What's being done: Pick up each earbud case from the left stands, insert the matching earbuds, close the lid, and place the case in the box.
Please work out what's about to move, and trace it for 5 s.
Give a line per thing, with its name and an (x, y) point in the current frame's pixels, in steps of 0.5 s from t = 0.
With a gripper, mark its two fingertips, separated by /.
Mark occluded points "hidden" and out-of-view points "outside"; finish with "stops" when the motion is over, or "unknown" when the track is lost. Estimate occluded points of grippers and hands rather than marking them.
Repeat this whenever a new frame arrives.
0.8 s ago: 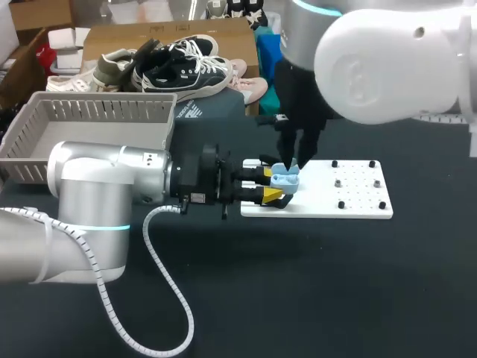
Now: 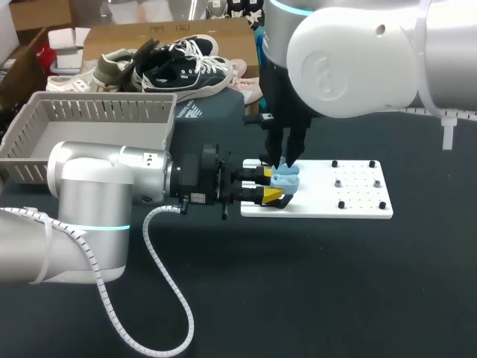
light blue earbud: (282, 163) (282, 167) (281, 171) (281, 173) (282, 174) (281, 176) (279, 178) (279, 178) (279, 178) hidden hidden
robot's right gripper: (279, 165)/(287, 164) (277, 169)/(285, 167) (278, 173)/(285, 171) (278, 175)/(286, 174) (278, 175)/(286, 174) (279, 179)/(286, 177) (266, 169)/(299, 164) (288, 149)/(337, 150) (292, 162)/(339, 163) (294, 168)/(342, 169) (299, 157)/(349, 161)

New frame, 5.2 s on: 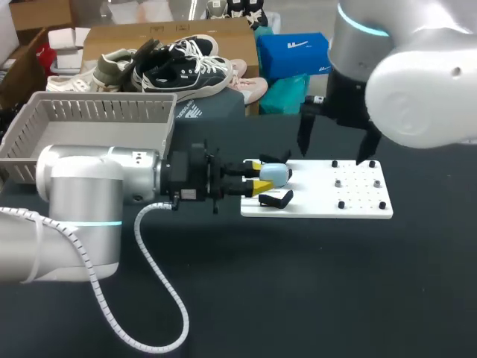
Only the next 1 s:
light blue earbud case: (274, 175) (206, 158) (145, 137)
robot's left gripper: (269, 173)/(270, 183) (200, 161)/(204, 170) (135, 136)/(141, 144)
robot's right gripper: (308, 153)/(357, 161) (317, 156)/(366, 166) (317, 156)/(365, 166)

